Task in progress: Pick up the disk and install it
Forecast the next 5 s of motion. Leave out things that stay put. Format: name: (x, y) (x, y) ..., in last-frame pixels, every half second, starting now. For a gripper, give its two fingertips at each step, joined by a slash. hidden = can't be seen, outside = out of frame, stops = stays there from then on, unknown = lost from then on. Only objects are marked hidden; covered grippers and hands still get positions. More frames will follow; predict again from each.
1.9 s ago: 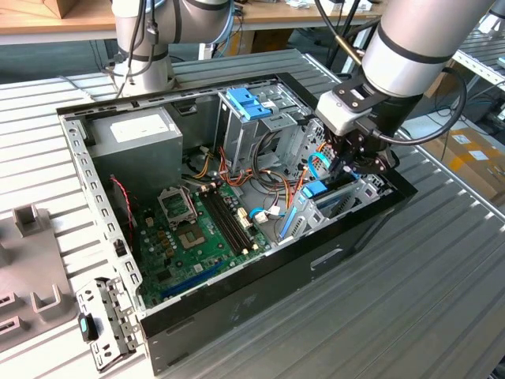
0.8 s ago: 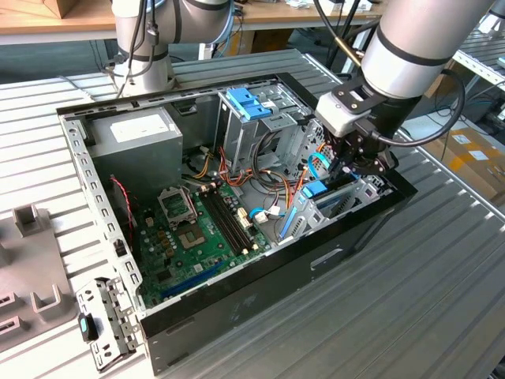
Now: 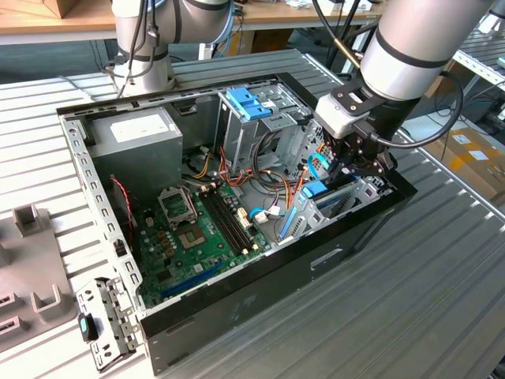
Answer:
gripper: (337, 170)/(340, 173) (336, 171)/(339, 174) (336, 172)/(339, 175) (335, 173)/(338, 176) (334, 171)/(339, 177) (333, 169)/(341, 179) (335, 165)/(344, 174) (338, 159)/(347, 169) (339, 158)/(348, 167) (340, 156)/(349, 166) (342, 153)/(351, 163)

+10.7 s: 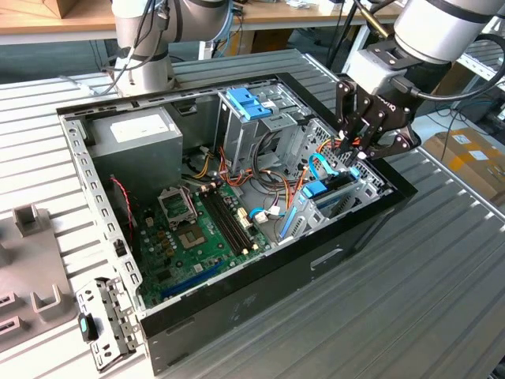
gripper: (344, 152)/(353, 161) (345, 152)/(354, 161) (345, 152)/(354, 161) (345, 152)/(354, 161) (345, 151)/(354, 161) (347, 148)/(356, 157) (349, 144)/(358, 153) stops

